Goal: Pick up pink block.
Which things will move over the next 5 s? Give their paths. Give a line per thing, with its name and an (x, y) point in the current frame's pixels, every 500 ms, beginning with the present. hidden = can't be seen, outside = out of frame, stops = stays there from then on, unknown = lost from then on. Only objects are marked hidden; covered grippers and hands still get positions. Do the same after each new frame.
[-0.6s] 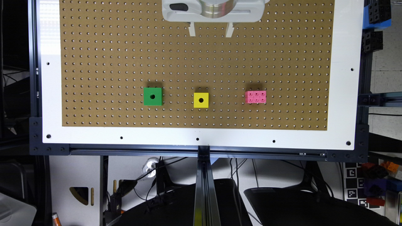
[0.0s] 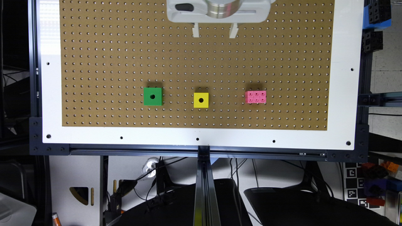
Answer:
gripper: (214, 32) (238, 49) (247, 66) (253, 77) (258, 81) (264, 83) (258, 85) (264, 95) (260, 96) (258, 97) (257, 97)

